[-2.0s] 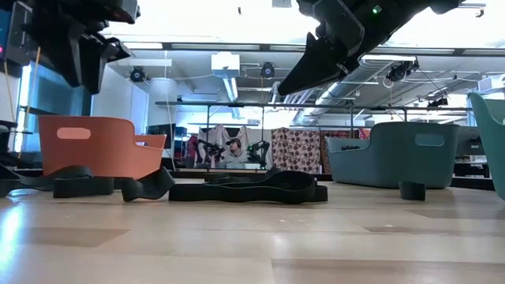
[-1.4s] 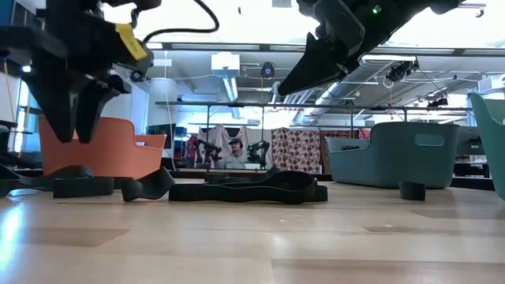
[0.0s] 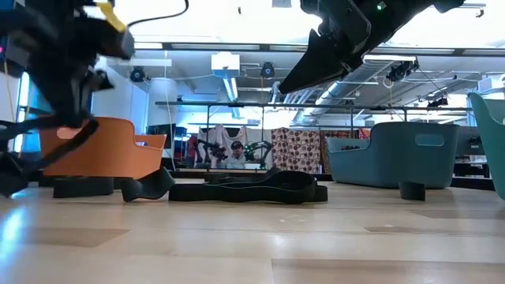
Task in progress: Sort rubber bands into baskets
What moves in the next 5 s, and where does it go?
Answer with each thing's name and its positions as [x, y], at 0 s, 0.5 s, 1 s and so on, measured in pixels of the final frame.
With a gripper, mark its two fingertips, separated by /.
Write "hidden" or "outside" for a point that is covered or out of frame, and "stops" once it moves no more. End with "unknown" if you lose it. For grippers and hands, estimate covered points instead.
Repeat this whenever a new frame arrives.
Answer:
long thin black rubber band: [44, 144] [90, 104] [111, 82] [115, 95] hidden hidden hidden hidden hidden hidden hidden
small black rubber band: [10, 177] [26, 178] stops
robot's left gripper: [77, 127]/[77, 127] [110, 67]/[110, 67] [136, 57]/[136, 57] [130, 84]/[130, 84] [129, 112]/[129, 112] [127, 142]/[127, 142] [130, 143]/[131, 144] [145, 105]/[146, 106] [120, 81]/[112, 77] [77, 87]/[55, 79] [31, 126]/outside

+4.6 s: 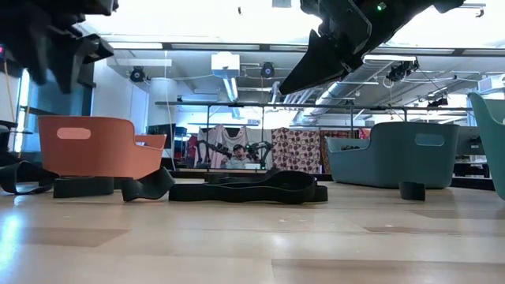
small black rubber band: [26, 178] [26, 178] [26, 178] [27, 179] [54, 149] [97, 98] [116, 86] [118, 95] hidden hidden hidden
robot's left gripper: [68, 93]/[44, 85] [32, 133]/outside [43, 157]/outside [21, 183]/outside [15, 170]/[14, 170] [83, 102]/[83, 102] [117, 86]/[117, 86] [111, 114]/[111, 114] [121, 143]/[121, 143] [118, 141]/[118, 142] [142, 109]/[145, 110]
robot's right gripper: [281, 93]/[281, 93] [281, 93]/[281, 93] [281, 93]/[281, 93] [281, 93]/[281, 93] [281, 93]/[281, 93] [281, 92]/[281, 92] [279, 92]/[279, 92] [278, 93]/[278, 93] [278, 93]/[278, 93] [278, 93]/[278, 93] [269, 90]/[269, 90]

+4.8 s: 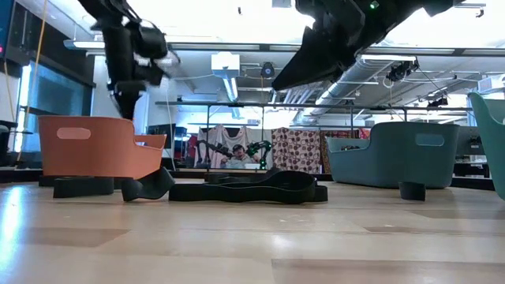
small black rubber band: [273, 174] [273, 174] [273, 174] [273, 174] [264, 165] [255, 157] [228, 130] [210, 112] [203, 104] [196, 95] [161, 95]
robot's left gripper: [129, 123]/[130, 124] [153, 92]/[155, 90] [157, 117]/[158, 117] [189, 90]/[189, 90] [196, 81]/[196, 81] [198, 75]/[198, 75] [202, 100]/[198, 101] [206, 94]/[196, 105] [206, 94]/[200, 103] [200, 97]/[200, 97] [174, 91]/[174, 91]
robot's right gripper: [274, 89]/[274, 89] [263, 95]/[268, 98] [268, 114]/[269, 114] [272, 159]/[281, 160] [272, 175]/[278, 175] [258, 159]/[258, 159] [222, 118]/[222, 118] [210, 105]/[210, 105] [203, 95]/[203, 95] [205, 88]/[210, 93] [245, 91]/[251, 95]

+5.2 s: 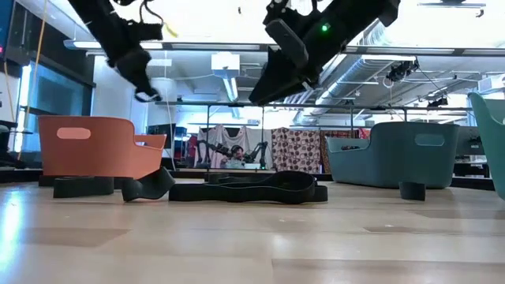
small black rubber band: [412, 191] [412, 191] [412, 191] [412, 191] [412, 191] [413, 190] [414, 190] [392, 178] [317, 124] [254, 56] [244, 26]
robot's left gripper: [152, 95]/[152, 95] [127, 125]/[127, 125] [124, 151]/[124, 151] [122, 154]/[125, 155] [140, 117]/[144, 118] [158, 83]/[162, 80] [179, 76]/[181, 69] [185, 68]/[185, 60] [191, 33]/[185, 19] [214, 56]/[209, 43] [238, 39]/[230, 18]
robot's right gripper: [252, 100]/[258, 103] [252, 101]/[259, 104] [252, 102]/[259, 104] [252, 102]/[259, 105] [283, 119]/[292, 123] [375, 166]/[392, 165] [391, 188]/[408, 187] [396, 188]/[396, 188] [297, 116]/[297, 116] [243, 28]/[243, 28] outside

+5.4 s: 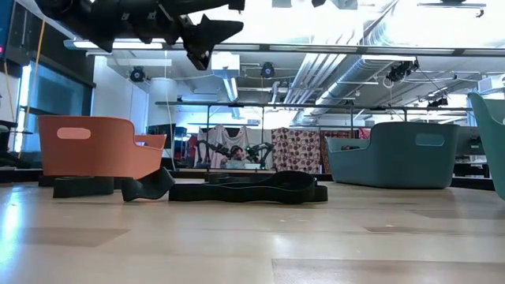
small black rubber band: [237, 2] [236, 2] [236, 1] [220, 15] [204, 29] [136, 77] hidden hidden hidden hidden hidden
robot's left gripper: [242, 25]/[231, 0] [238, 17]/outside [242, 8]/outside outside [209, 37]/[209, 37] [135, 84]/[135, 84] [116, 123]/[116, 123] [108, 148]/[108, 148] [105, 146]/[105, 147] [123, 127]/[122, 129] [146, 107]/[144, 107]
robot's right gripper: outside outside outside outside [245, 23]/[257, 27] [252, 49]/[254, 50] [254, 53]/[254, 53] stops

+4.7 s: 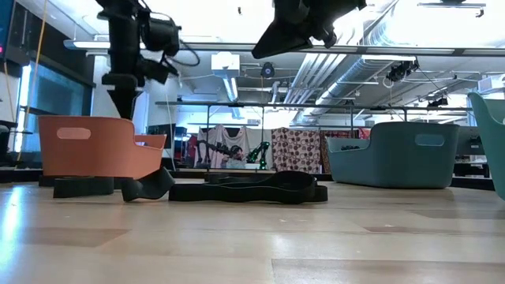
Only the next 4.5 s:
short wide black rubber band: [148, 185] [148, 185] [148, 185] [148, 185] [143, 171] [140, 130] [135, 95] hidden hidden hidden
long wide black rubber band: [242, 189] [242, 189] [242, 189] [242, 189] [234, 192] [229, 195] stops
robot's left gripper: [130, 121]/[127, 123] [161, 101]/[159, 99] [167, 108]/[152, 103] [171, 167]/[151, 167] [161, 187]/[155, 187] [158, 122]/[158, 122] [145, 93]/[145, 93] [128, 112]/[128, 112] [118, 145]/[118, 145] [120, 153]/[121, 153]
robot's right gripper: [255, 55]/[255, 55] [258, 54]/[258, 54] [271, 63]/[271, 63] [274, 58]/[274, 58] [275, 60]/[275, 60] [276, 61]/[276, 61] [275, 62]/[275, 62] stops

